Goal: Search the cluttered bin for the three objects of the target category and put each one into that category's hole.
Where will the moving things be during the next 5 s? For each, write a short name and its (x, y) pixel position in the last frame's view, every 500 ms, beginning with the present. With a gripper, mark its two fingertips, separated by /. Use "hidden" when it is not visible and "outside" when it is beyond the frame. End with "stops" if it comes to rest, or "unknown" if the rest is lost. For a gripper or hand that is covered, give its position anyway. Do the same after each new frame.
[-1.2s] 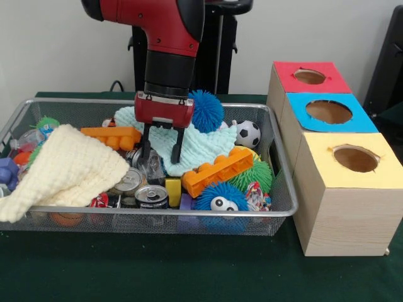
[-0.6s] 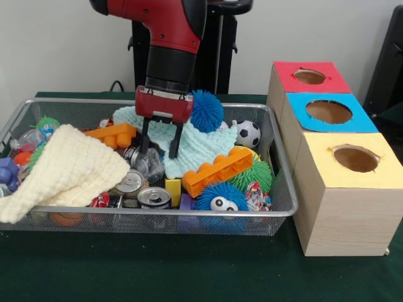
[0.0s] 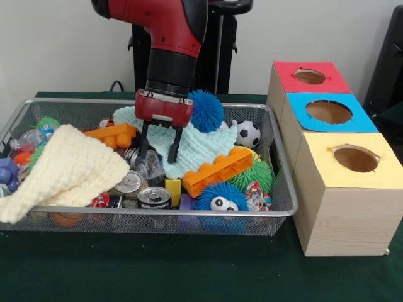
crushed clear plastic bottle: (150, 167) (150, 167) (150, 167) (150, 167) (151, 168) (149, 165) (144, 161) (145, 162) (156, 159) (171, 154) (180, 136)
light blue cloth: (183, 141) (183, 141) (183, 141) (183, 141) (182, 141) (181, 141) (180, 140) (179, 140) (183, 138) (188, 133) (185, 129)
gripper: (164, 160)/(142, 156) (166, 164)/(144, 159) (162, 167)/(141, 162) (162, 167)/(140, 162) (164, 171)/(142, 167) (156, 171)/(134, 166) (152, 169)/(131, 165) (151, 169)/(133, 166) (163, 165)/(145, 163) (178, 154)/(160, 152) (186, 126)/(168, 124)

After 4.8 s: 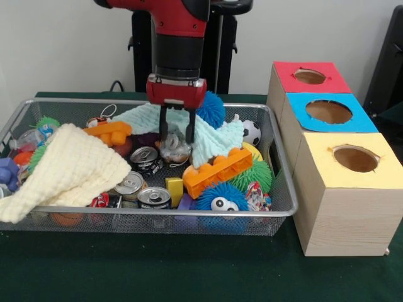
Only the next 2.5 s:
crushed clear plastic bottle: (175, 149) (186, 115) (187, 157) (152, 169) stops
light blue cloth: (188, 130) (181, 128) (176, 135) stops
gripper: (181, 142)/(164, 140) (192, 112)/(175, 110) (192, 90)/(190, 90) (201, 64)/(201, 64) (219, 63)/(219, 63) (225, 80)/(225, 80)

